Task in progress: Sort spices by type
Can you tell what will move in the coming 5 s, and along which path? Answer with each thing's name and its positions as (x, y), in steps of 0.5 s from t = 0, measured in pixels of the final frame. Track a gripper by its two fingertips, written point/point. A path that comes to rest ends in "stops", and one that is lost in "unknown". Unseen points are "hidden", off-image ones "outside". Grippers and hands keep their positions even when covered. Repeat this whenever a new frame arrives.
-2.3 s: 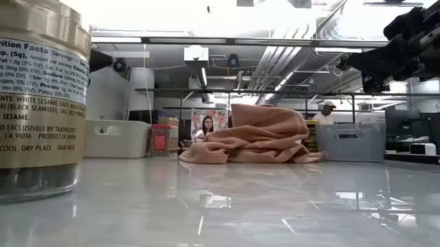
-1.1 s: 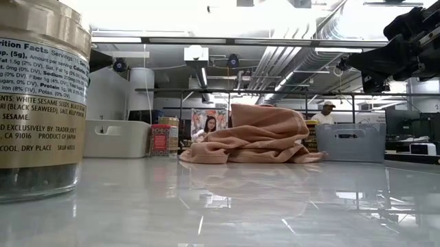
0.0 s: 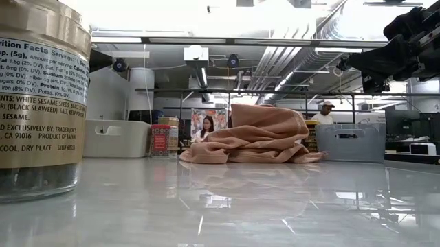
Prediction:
brown spice can with yellow lid: (310, 139) (310, 139) (310, 139) (310, 139) (310, 139) (310, 139) (310, 139) (309, 136) (301, 116) (334, 86) (342, 110)
robot's right gripper: (347, 63)/(347, 63) (347, 63)/(347, 63) (347, 29)/(346, 29) (314, 17)/(314, 18) (299, 87)/(300, 87) (296, 110)/(315, 111) (298, 126)/(318, 126) (298, 133)/(317, 133) (290, 108)/(302, 109) (322, 74)/(332, 73) (329, 109)/(345, 109)

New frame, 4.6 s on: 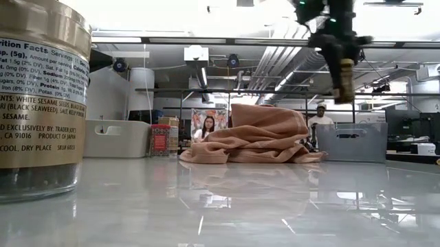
brown spice can with yellow lid: (344, 82) (342, 117) (338, 125) (335, 133) (332, 139) stops
robot's left gripper: (112, 62)/(112, 62) (112, 62)/(112, 62) (112, 62)/(112, 62) (112, 62)/(112, 62) (112, 24)/(112, 24) outside outside outside outside outside outside
robot's right gripper: (335, 77)/(347, 76) (331, 116)/(347, 116) (324, 125)/(343, 124) (324, 113)/(345, 112) (325, 59)/(346, 63) (326, 50)/(347, 55) (328, 50)/(346, 55) (322, 47)/(340, 55) (316, 41)/(335, 52) stops

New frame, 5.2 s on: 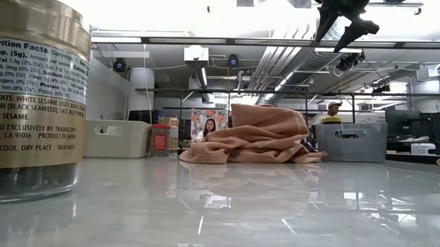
dark spice can with yellow nutrition label: hidden hidden hidden (184, 2) (213, 11) (225, 13) (227, 14) (245, 25) (278, 27) (282, 31) (286, 36)
yellow plastic lid: hidden hidden hidden hidden hidden hidden hidden (202, 28) (186, 158) (183, 159) (181, 160)
robot's left gripper: outside outside outside outside (207, 9)/outside (215, 9)/outside (217, 7)/outside outside (179, 16)/outside (177, 103)/(165, 103) (176, 156)/(163, 166)
robot's right gripper: (317, 42)/(335, 52) (317, 42)/(335, 52) (302, 25)/(316, 42) outside outside/(233, 10) (216, 1)/(217, 25) (216, 6)/(217, 20) (253, 33)/(252, 41) (276, 31)/(275, 39) (291, 35)/(291, 48) (279, 25)/(282, 38)

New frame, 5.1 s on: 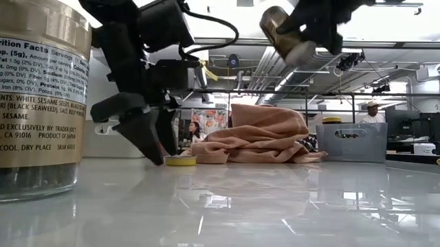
dark spice can with yellow nutrition label: (287, 36) (276, 97) (250, 126) (235, 129) stops
yellow plastic lid: (181, 161) (181, 161) (181, 161) (181, 161) (181, 161) (181, 161) (181, 161) (181, 161) (181, 161) (180, 161) (179, 135)
robot's left gripper: (175, 154)/(163, 163) (188, 89)/(182, 87) (223, 61)/(227, 48) (237, 84)/(240, 80) (231, 92)/(231, 92) (239, 102)/(239, 102) (239, 97)/(239, 97) (208, 69)/(208, 68) (179, 141)/(172, 143) (180, 161)/(171, 166) (172, 168)/(172, 168)
robot's right gripper: (277, 35)/(282, 49) (271, 106)/(278, 114) (237, 135)/(247, 140) (222, 136)/(233, 139) (223, 136)/(233, 139) (219, 129)/(235, 135) (242, 103)/(254, 108) (256, 78)/(265, 86) (260, 85)/(271, 95) (260, 85)/(273, 98) (261, 80)/(273, 94)

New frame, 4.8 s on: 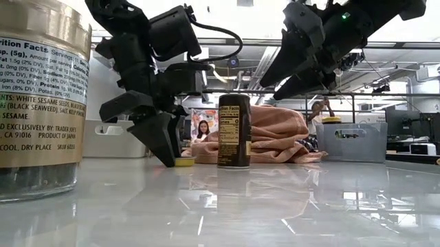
yellow plastic lid: (179, 162) (177, 103) hidden hidden hidden hidden hidden hidden hidden hidden hidden
robot's left gripper: (177, 171)/(172, 174) (175, 106)/(175, 106) outside outside outside outside outside outside outside outside outside
robot's right gripper: (261, 86)/(273, 98) (265, 28)/(274, 50) outside outside outside outside outside outside outside outside outside

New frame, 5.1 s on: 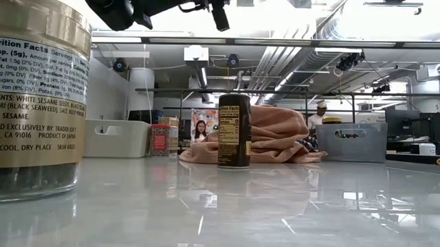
dark spice can with yellow nutrition label: (234, 131) (234, 131) (234, 131) (234, 131) (237, 131) (251, 131) (265, 130) (269, 130) (269, 130) (274, 130) (287, 130)
robot's left gripper: outside outside (214, 80)/(216, 73) (202, 127)/(202, 127) (217, 145)/(217, 145) (233, 137)/(233, 137) (259, 115)/(259, 115) (244, 103)/(244, 103) (239, 146)/(239, 146) (254, 142)/(254, 142) (271, 121)/(271, 121)
robot's right gripper: outside outside outside/(285, 0) outside outside outside outside outside/(285, 5) stops

